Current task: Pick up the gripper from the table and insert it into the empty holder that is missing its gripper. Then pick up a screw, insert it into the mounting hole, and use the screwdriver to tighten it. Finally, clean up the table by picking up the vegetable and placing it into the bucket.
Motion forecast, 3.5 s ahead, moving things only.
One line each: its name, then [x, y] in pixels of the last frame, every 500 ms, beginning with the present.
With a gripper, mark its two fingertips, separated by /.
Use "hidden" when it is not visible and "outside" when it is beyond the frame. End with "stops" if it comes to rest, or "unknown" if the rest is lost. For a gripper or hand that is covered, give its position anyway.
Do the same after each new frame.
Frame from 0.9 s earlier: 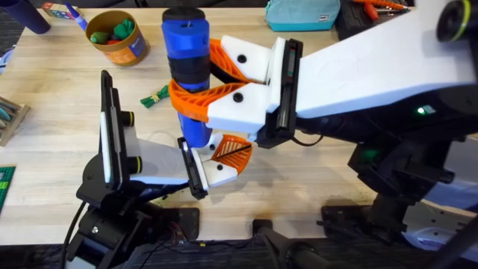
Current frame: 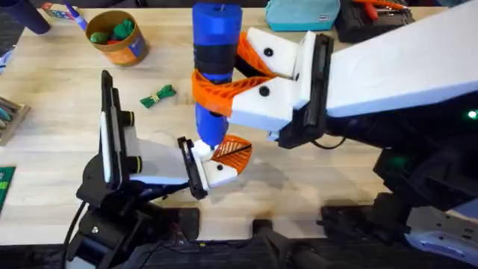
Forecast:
blue electric screwdriver: [215, 71] [215, 70] [214, 70] [209, 72] [208, 74] [216, 63] [223, 53] [228, 46]
right gripper: [194, 78]/[212, 39] [194, 80]/[211, 41] [194, 80]/[211, 42] [190, 81]/[205, 43] [190, 81]/[205, 44] [196, 66]/[214, 28] [203, 50]/[224, 12] [207, 40]/[230, 3]

